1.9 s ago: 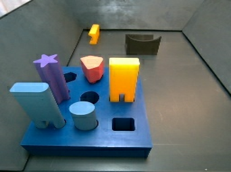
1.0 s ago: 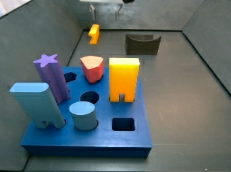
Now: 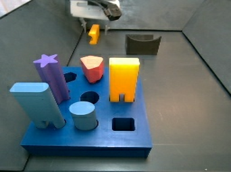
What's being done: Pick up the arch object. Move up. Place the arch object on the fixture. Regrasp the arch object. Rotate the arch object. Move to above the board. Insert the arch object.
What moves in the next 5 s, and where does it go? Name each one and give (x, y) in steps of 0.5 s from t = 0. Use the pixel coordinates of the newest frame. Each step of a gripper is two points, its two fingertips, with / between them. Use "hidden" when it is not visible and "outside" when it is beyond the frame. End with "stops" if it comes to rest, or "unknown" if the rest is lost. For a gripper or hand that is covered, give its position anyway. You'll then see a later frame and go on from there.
yellow arch block: (94, 34) (94, 34) (94, 33) (94, 32) (94, 27) (94, 21) (94, 15) (93, 10) (92, 5) (91, 1) (96, 0)
gripper: (105, 35)/(88, 33) (103, 38)/(86, 36) (99, 36)/(92, 36) (99, 35)/(92, 35) (100, 30)/(92, 30) (100, 24)/(92, 24) (100, 19)/(92, 20) (100, 14)/(91, 14) (99, 8)/(91, 8) outside/(90, 0) outside

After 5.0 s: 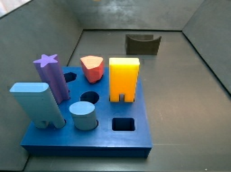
yellow arch block: (96, 0) hidden hidden (128, 1) (132, 1) (137, 1) (142, 3) (144, 12) (143, 28) (143, 35) (143, 35)
gripper: outside outside outside outside/(121, 0) (137, 2)/(126, 2) (144, 2)/(133, 2) (149, 3)/(139, 3) (148, 21)/(138, 20) (147, 36)/(138, 36) (153, 39)/(133, 39) (157, 25)/(135, 26)

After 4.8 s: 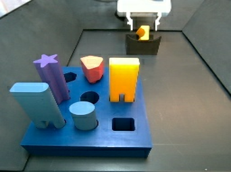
gripper: (155, 31)/(134, 31) (158, 16)/(136, 17) (163, 5)/(138, 4) (166, 2)/outside (165, 2)/outside (163, 0)/outside outside outside (159, 2)/(134, 1) (155, 20)/(132, 20) (153, 34)/(131, 34)

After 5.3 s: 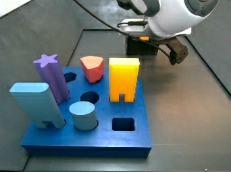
yellow arch block: (143, 35) (133, 23) (123, 11) (114, 5) (104, 3) (95, 0) (95, 2) (93, 3) stops
gripper: (153, 38)/(132, 39) (143, 30)/(133, 30) (132, 13)/(122, 13) outside outside outside outside outside outside outside outside

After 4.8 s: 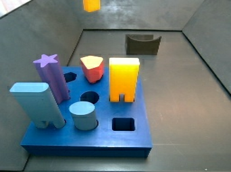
yellow arch block: (92, 4) (92, 4) (92, 5) (92, 6) (92, 15) (94, 28) (95, 35) (95, 38) stops
gripper: outside outside outside outside (92, 14)/(93, 11) (94, 29)/(95, 25) (95, 39)/(95, 34) (94, 42)/(96, 31) (94, 42)/(96, 31) (94, 42)/(96, 31) (94, 38)/(96, 28)

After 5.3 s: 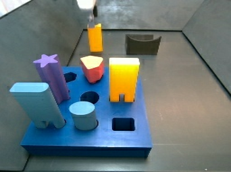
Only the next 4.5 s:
yellow arch block: (95, 38) (95, 38) (95, 38) (95, 38) (95, 38) (95, 38) (95, 38) (95, 38) (93, 28) (92, 17)
gripper: (93, 28)/(95, 18) (94, 23)/(92, 14) (98, 23)/(88, 15) (102, 22)/(85, 16) (104, 20)/(82, 18) (105, 19)/(81, 19) (104, 28)/(82, 27) (105, 38)/(83, 38) (99, 33)/(89, 34) (98, 18)/(87, 18)

